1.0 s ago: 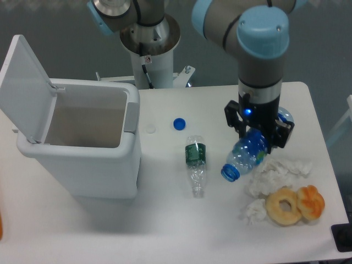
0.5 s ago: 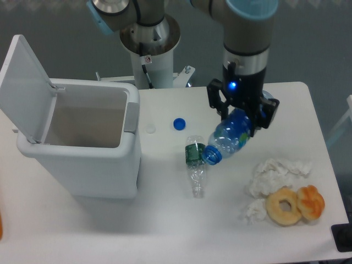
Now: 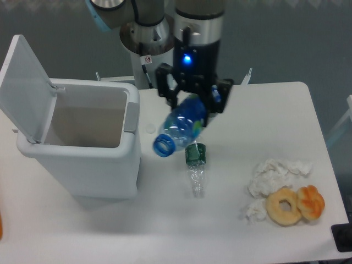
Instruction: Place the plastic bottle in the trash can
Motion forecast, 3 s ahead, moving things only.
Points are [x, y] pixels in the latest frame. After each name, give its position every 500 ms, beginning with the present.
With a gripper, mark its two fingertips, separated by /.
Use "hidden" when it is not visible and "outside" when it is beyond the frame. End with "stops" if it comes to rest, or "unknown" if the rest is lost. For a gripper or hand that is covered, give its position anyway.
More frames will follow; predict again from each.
blue plastic bottle: [190, 118] [147, 115] [109, 115] [90, 116] [76, 118] [73, 129] [103, 137]
gripper: [204, 126]/[174, 117] [161, 126]/[127, 119] [125, 128]/[90, 121] [96, 127]/[63, 118] [86, 131]/[54, 122] [92, 125]/[48, 111] [95, 125]/[51, 112]

